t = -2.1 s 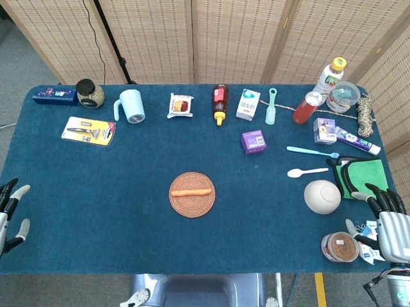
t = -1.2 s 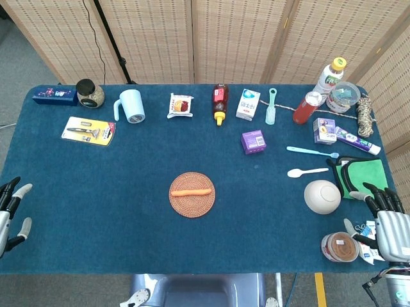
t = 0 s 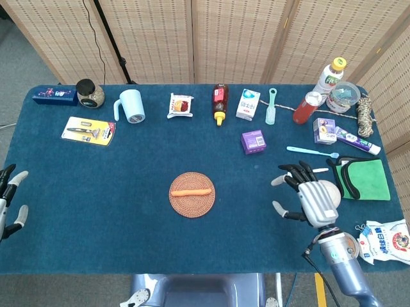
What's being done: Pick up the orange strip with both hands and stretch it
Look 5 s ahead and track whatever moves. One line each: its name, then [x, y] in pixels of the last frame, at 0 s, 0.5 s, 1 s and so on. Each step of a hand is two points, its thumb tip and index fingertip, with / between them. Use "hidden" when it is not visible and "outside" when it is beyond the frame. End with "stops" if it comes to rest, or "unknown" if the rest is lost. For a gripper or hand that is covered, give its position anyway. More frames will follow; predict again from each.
orange clay strip: [191, 193] [191, 193] [191, 193] [191, 193] [191, 193] [191, 193] [191, 193] [191, 191] [190, 190] [188, 188] [188, 184]
left robot hand: [25, 207]/[26, 173] [23, 202]/[24, 168] [20, 202]/[21, 168] [14, 202]/[14, 169] [10, 204]/[11, 170] [7, 205]/[7, 171] [3, 206]/[3, 172] [1, 207]/[1, 173] [7, 206]/[7, 172] [37, 197]/[43, 171] [86, 186]/[97, 167]
right robot hand: [274, 203]/[273, 184] [242, 202]/[239, 185] [220, 201]/[217, 185] [209, 198]/[207, 183] [206, 198]/[204, 185] [204, 199]/[204, 186] [204, 198]/[205, 188] [205, 197]/[206, 189] [203, 197]/[205, 190] stops

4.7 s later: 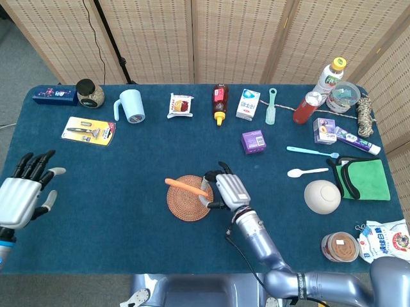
left robot hand: [54, 193]/[63, 171] [108, 181]/[120, 165] [142, 178]/[155, 163] [161, 178]/[174, 165] [170, 180]/[181, 170] [172, 180]/[181, 172] [175, 180]/[182, 173] [176, 180]/[182, 174] [176, 178]/[181, 174] [173, 177]/[177, 173] [166, 173]/[170, 170]

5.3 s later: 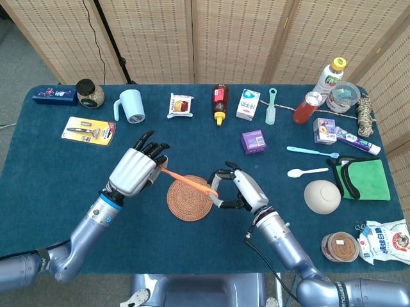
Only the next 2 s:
orange clay strip: [190, 182] [188, 177] [187, 172] stops
left robot hand: [160, 169]/[163, 167] [149, 159]/[152, 158] [134, 151]/[137, 149] [124, 145]/[127, 143] [126, 145]/[129, 144]
right robot hand: [211, 194]/[213, 190] [218, 193]/[221, 189] [226, 191]/[229, 187] [231, 191]/[233, 187] [232, 191]/[236, 188]

